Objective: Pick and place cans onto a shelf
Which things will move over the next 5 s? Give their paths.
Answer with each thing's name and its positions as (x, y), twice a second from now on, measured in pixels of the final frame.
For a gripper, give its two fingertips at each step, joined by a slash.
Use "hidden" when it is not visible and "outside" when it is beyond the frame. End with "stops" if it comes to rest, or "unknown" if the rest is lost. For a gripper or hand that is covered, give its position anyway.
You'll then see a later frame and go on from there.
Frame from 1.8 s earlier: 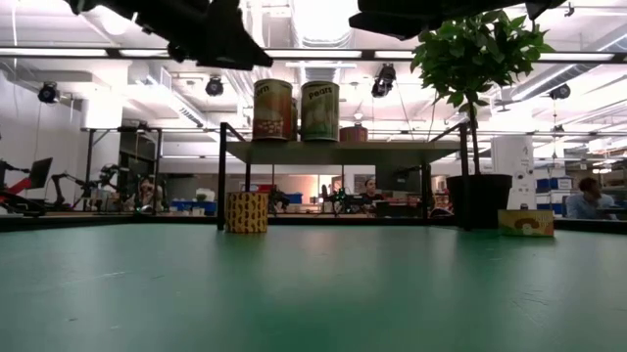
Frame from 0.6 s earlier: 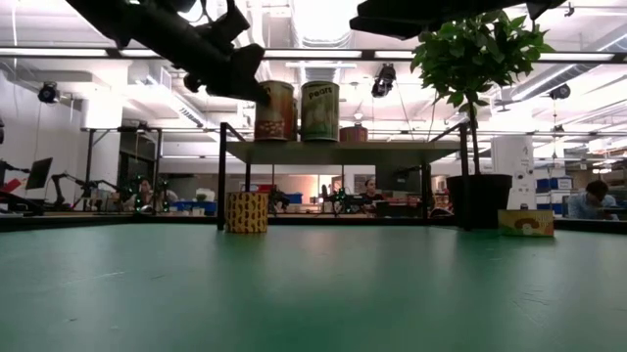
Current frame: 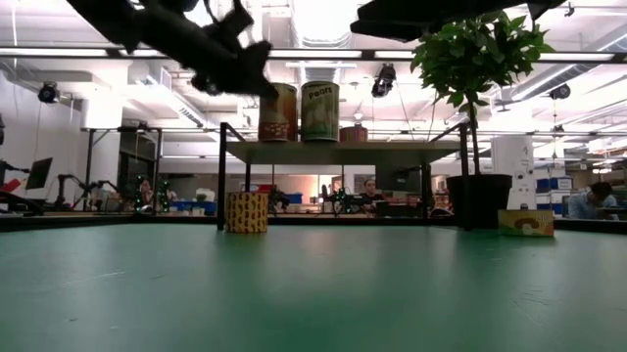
robot's left gripper: (276, 94)/(276, 94) (239, 31)/(239, 31) (226, 27)/(226, 27) (225, 26)/(225, 26) stops
robot's right gripper: (359, 13)/(352, 27) (327, 8)/(328, 19) (292, 39)/(292, 39) (271, 61)/(271, 61) (269, 84)/(269, 84) (275, 89)/(275, 89) (275, 83)/(275, 83) (280, 42)/(280, 42) outside (393, 53)/(393, 53) (363, 63)/(363, 63)

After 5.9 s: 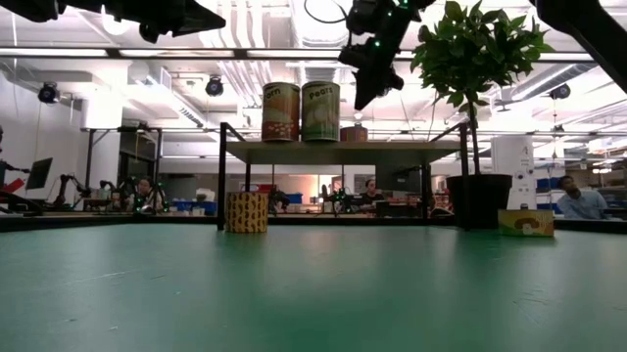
short pink can: (354, 138) (354, 138) (356, 137) (364, 134) (367, 130) (370, 127) stops
robot's left gripper: (223, 23)/(223, 23) (223, 23)/(223, 23) (223, 23)/(223, 23) (223, 22)/(223, 22) (223, 22)/(223, 22) (223, 22)/(223, 22) (223, 22)/(223, 22) (223, 22)/(223, 22) (223, 22)/(223, 22) (224, 21)/(224, 21) (222, 49)/(222, 49)
robot's right gripper: (355, 108)/(355, 108) (354, 127)/(354, 127) (357, 132)/(357, 132) (364, 130)/(364, 130) (367, 126)/(367, 126) (371, 122)/(371, 122) (374, 118)/(374, 118) (370, 101)/(370, 102) (351, 43)/(351, 43) (387, 89)/(387, 89) (431, 127)/(431, 127)

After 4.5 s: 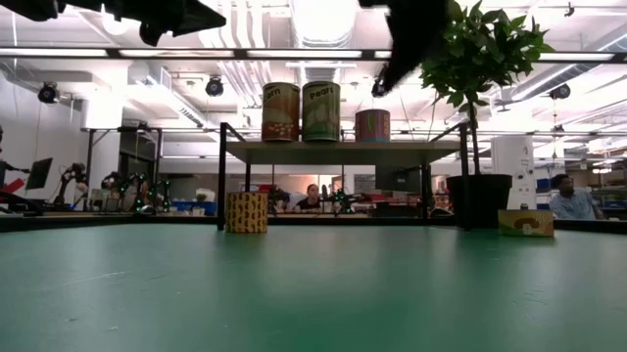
yellow patterned can: (247, 212) (247, 212) (247, 212) (247, 212) (250, 212) (258, 212) (265, 212) (265, 212) (272, 212) (305, 211) (333, 211)
robot's left gripper: (224, 21)/(224, 21) (222, 49)/(222, 49) (237, 135)/(237, 135) (240, 185)/(244, 186) (231, 199)/(260, 200) (245, 209)/(278, 210) (258, 189)/(293, 193) (277, 180)/(279, 180) (281, 197)/(281, 197) (292, 192)/(292, 192) (281, 156)/(281, 156)
robot's right gripper: (387, 89)/(387, 89) (431, 127)/(431, 127) (400, 85)/(400, 85) (399, 86)/(399, 86) (400, 87)/(400, 88) (405, 98)/(405, 98) (405, 99)/(405, 99) (407, 102)/(406, 102) (407, 104)/(407, 104) (408, 105)/(408, 105) (387, 125)/(387, 125)

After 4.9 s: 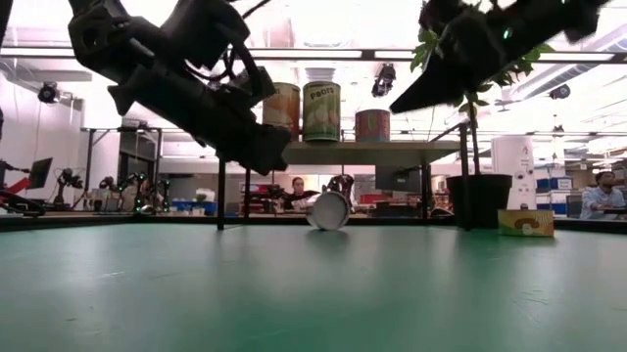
yellow patterned can: (328, 211) (353, 211) (379, 211) (403, 211) (420, 211) (432, 211) stops
robot's left gripper: (284, 166)/(284, 166) (276, 108)/(276, 108) (244, 76)/(244, 76) (223, 104)/(223, 104) (226, 114)/(226, 114) (227, 116)/(227, 116) (228, 116)/(228, 116) (260, 96)/(260, 96) (328, 128)/(328, 128) (332, 148)/(332, 148) (321, 158)/(321, 158)
robot's right gripper: (392, 110)/(392, 110) (378, 167)/(378, 167) (360, 181)/(372, 180) (375, 191)/(388, 186) (430, 178)/(430, 178) (452, 165)/(453, 165) (463, 171)/(463, 171) (459, 150)/(460, 150) (458, 117)/(458, 117) (487, 142)/(487, 142) (489, 155)/(489, 155)

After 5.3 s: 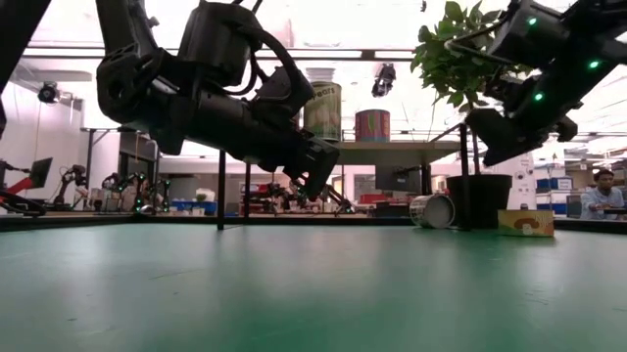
orange corn can: (281, 112) (275, 112) (268, 111) (259, 111) (253, 111) stops
green pears can: (320, 111) (316, 111) (309, 111) (301, 111) (295, 110) stops
short pink can: (372, 126) (366, 126) (360, 126) (352, 126) (346, 125) stops
yellow patterned can: (432, 211) (427, 211) (417, 211) (408, 211) (398, 211) (386, 211) (373, 211) (366, 211) (358, 211) (350, 211) (342, 211)
black-framed shelf: (343, 164) (338, 164) (331, 164) (323, 164) (317, 164) stops
robot's left gripper: (323, 157)/(323, 157) (323, 158)/(323, 158) (321, 159)/(321, 159) (321, 159)/(321, 159) (322, 159)/(322, 159) (337, 162)/(337, 162) (308, 145)/(308, 145) (283, 119)/(283, 119) (247, 70)/(247, 70) (256, 109)/(256, 109) (315, 168)/(315, 168)
robot's right gripper: (484, 163)/(484, 163) (459, 169)/(459, 169) (454, 167)/(454, 167) (446, 165)/(446, 165) (450, 166)/(450, 166) (454, 154)/(454, 154) (416, 143)/(416, 143) (376, 169)/(376, 168) (365, 171)/(365, 171) (389, 183)/(390, 183) (388, 100)/(388, 100)

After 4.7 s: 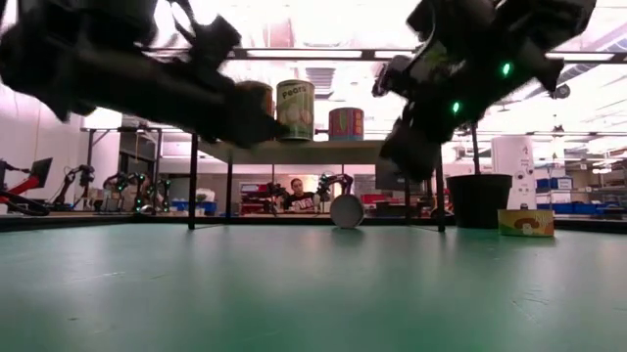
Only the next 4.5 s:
yellow patterned can: (347, 211) (339, 211) (338, 211) (343, 211) (352, 211) (355, 211) (353, 211) (353, 211) (372, 207) (389, 194)
robot's left gripper: (283, 127)/(283, 127) (336, 180)/(336, 180) (335, 187)/(343, 188) (327, 188)/(360, 187) (333, 210)/(370, 207) (334, 211)/(369, 209) (337, 211)/(361, 210) (346, 211)/(353, 210) (360, 209)/(361, 209) (361, 154)/(361, 154)
robot's right gripper: (382, 157)/(382, 157) (394, 63)/(394, 63) (408, 7)/(408, 7) (412, 9)/(412, 9) (414, 9)/(414, 9) (417, 13)/(417, 13) (417, 13)/(417, 13) stops

